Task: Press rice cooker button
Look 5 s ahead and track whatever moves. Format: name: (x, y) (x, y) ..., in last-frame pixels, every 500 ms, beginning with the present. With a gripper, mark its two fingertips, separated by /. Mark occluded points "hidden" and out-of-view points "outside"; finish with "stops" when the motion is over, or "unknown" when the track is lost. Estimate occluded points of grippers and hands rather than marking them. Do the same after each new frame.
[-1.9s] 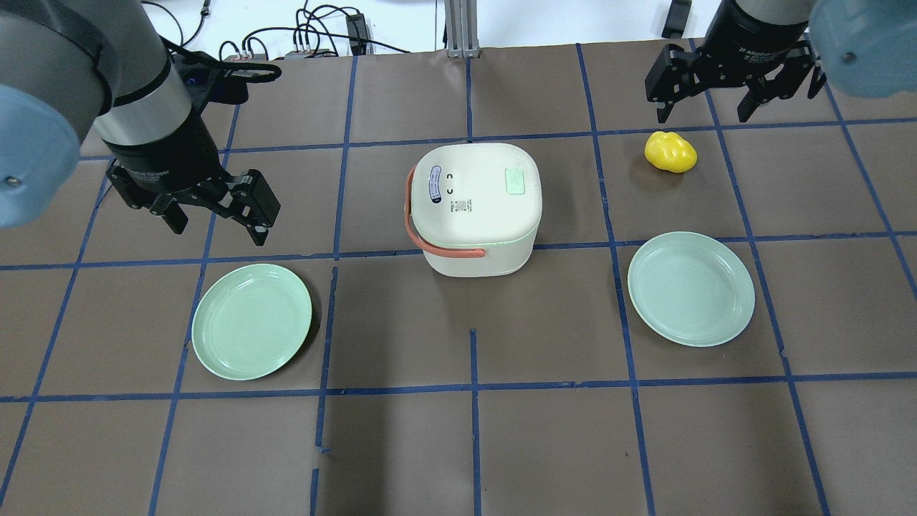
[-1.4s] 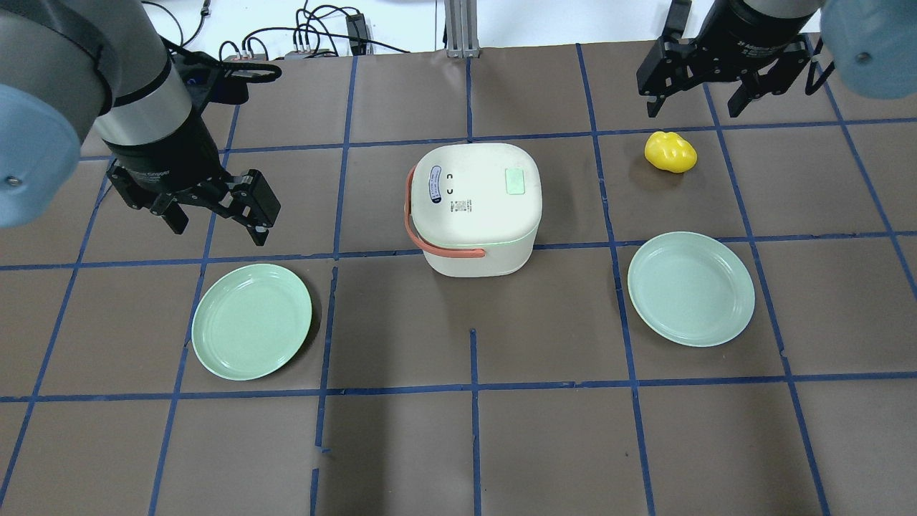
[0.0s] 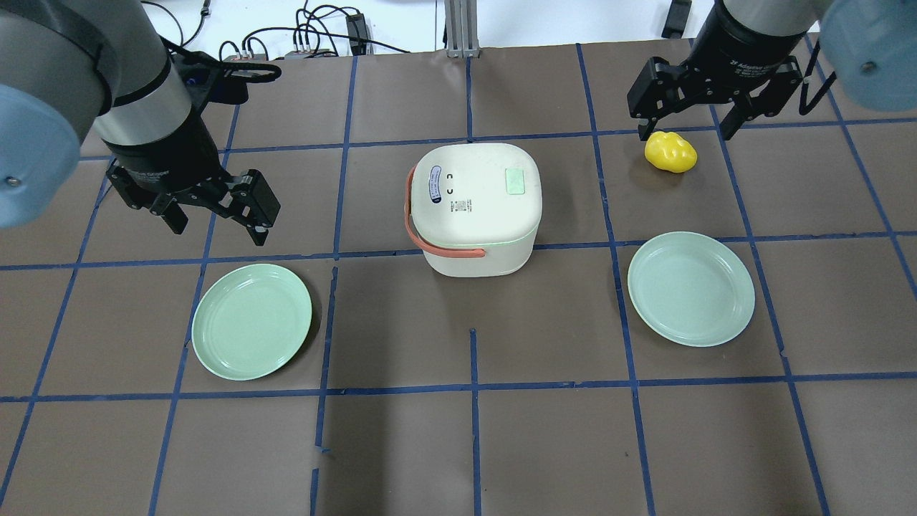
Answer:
robot's right gripper: (645, 134)/(721, 134) (644, 152)/(719, 153) (634, 152)/(705, 155) (651, 156)/(678, 157) (657, 156)/(658, 156) (611, 160)/(611, 160) (573, 177)/(574, 177) (550, 191)/(550, 191) (534, 189)/(535, 189) (526, 189)/(527, 189) (515, 184)/(516, 184)

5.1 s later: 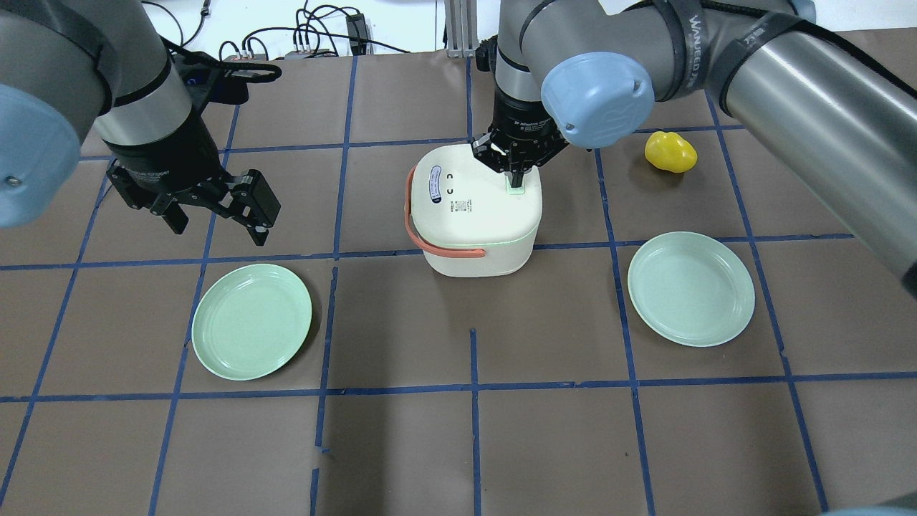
white rice cooker lid: (476, 193) (476, 193) (477, 193) (478, 192) (463, 184) (441, 172) (419, 161) stops
robot's right gripper: (515, 184)/(516, 184) (516, 184)/(516, 184) (516, 185)/(517, 185) (517, 182)/(517, 182) (518, 170)/(518, 170) (525, 144)/(548, 141) (575, 89)/(645, 88) (612, 82)/(684, 84) (612, 121)/(683, 122) (622, 164)/(697, 166) (629, 163)/(707, 165)

